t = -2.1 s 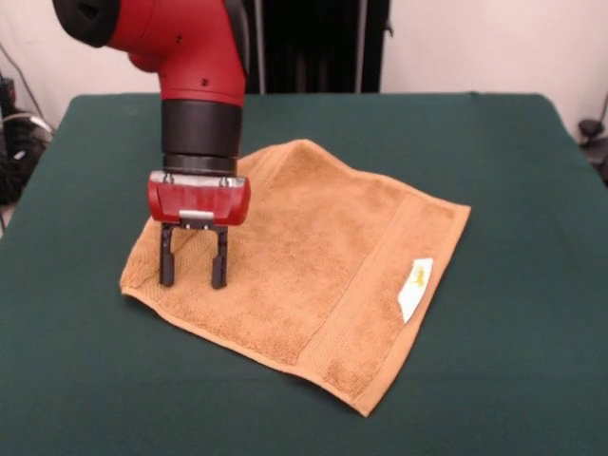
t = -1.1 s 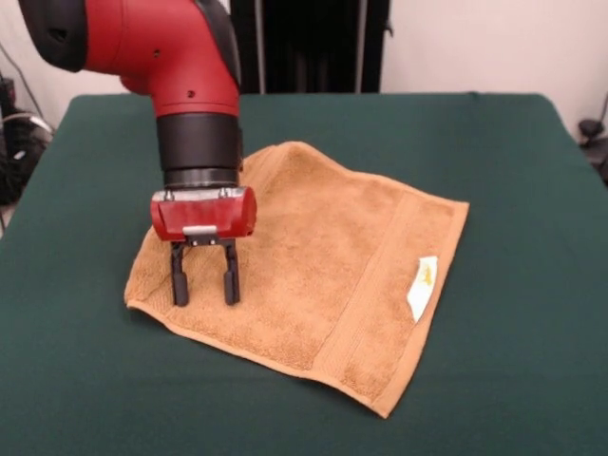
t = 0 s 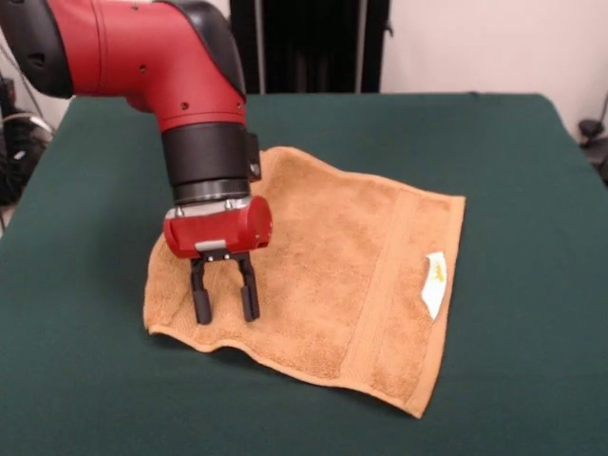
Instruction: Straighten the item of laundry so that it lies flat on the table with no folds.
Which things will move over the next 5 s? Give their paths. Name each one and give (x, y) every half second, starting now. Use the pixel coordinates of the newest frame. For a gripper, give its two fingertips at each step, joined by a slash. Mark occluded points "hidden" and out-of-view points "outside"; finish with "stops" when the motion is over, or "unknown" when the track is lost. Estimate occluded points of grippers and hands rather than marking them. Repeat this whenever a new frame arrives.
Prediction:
orange towel: (311, 272) (316, 274) (328, 277) (334, 279) (334, 279) (324, 281) (296, 288) (261, 291) (242, 289) stops
gripper: (249, 320)/(214, 323) (263, 331)/(230, 333) (307, 337)/(274, 341) (330, 337)/(296, 342) (339, 335)/(300, 340) (307, 340)/(267, 342) (255, 341)/(216, 340) (175, 325)/(134, 319) (91, 281)/(46, 270) (55, 248)/(8, 236) (62, 247)/(26, 240)

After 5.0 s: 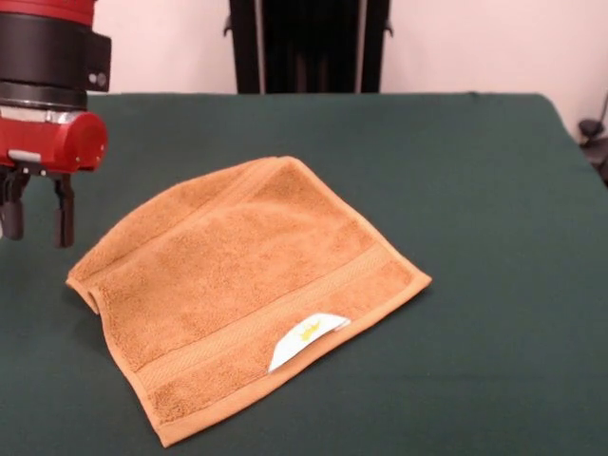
gripper: (62, 247)/(26, 240) (119, 247)/(84, 247) (191, 230)/(152, 237) (227, 244)/(189, 252) (283, 276)/(248, 284) (301, 286)/(268, 294) (294, 288)/(264, 298) (288, 278)/(264, 292) (324, 256)/(301, 274) (343, 271)/(312, 286) (349, 279)/(314, 292)

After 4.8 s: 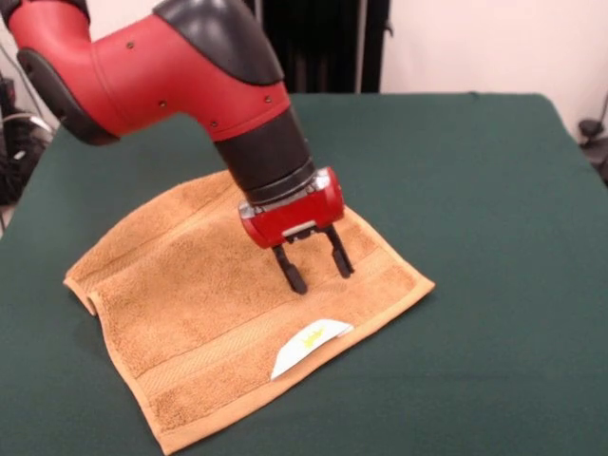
gripper: (348, 277)/(314, 290) (349, 279)/(313, 291) (347, 280)/(312, 291) (346, 280)/(312, 292) (347, 281)/(313, 292) (351, 283)/(315, 293) (357, 286)/(320, 295) (388, 298)/(353, 309) (451, 271)/(419, 286) (490, 251)/(456, 269) (413, 244)/(378, 256)

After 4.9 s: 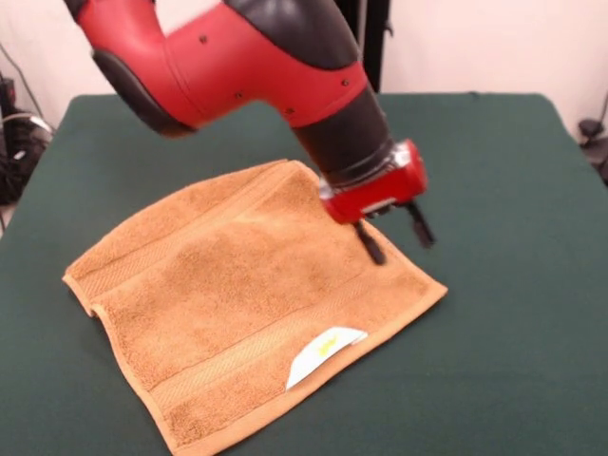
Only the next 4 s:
gripper: (423, 246)/(387, 258) (311, 223)/(273, 229) (217, 205)/(175, 205) (168, 226)/(128, 220) (177, 225)/(142, 218) (185, 223)/(153, 215) (229, 221)/(200, 212) (236, 206)/(208, 196) (208, 188)/(179, 177)

